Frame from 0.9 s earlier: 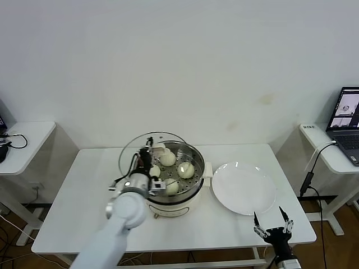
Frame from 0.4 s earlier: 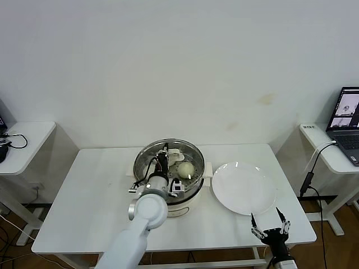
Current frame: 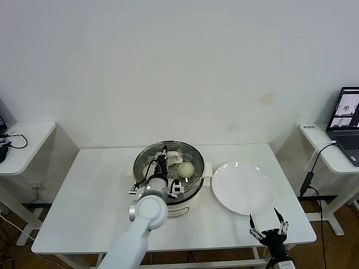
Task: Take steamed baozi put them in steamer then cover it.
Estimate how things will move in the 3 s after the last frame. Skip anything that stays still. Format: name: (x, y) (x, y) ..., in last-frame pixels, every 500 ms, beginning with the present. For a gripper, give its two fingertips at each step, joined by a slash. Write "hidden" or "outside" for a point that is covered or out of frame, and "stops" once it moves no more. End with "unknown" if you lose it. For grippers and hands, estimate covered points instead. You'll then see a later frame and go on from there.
robot's left gripper: (165, 145)/(165, 147) (166, 146)/(166, 148) (165, 142)/(167, 153) (159, 146)/(166, 163) (96, 162)/(124, 173) (81, 209)/(110, 211) (83, 228)/(111, 226)
robot's right gripper: (274, 209)/(251, 214) (272, 209)/(249, 214) (270, 210)/(247, 215) (269, 211)/(246, 217) (264, 213)/(242, 219) (260, 216)/(238, 222) (257, 218)/(234, 224)

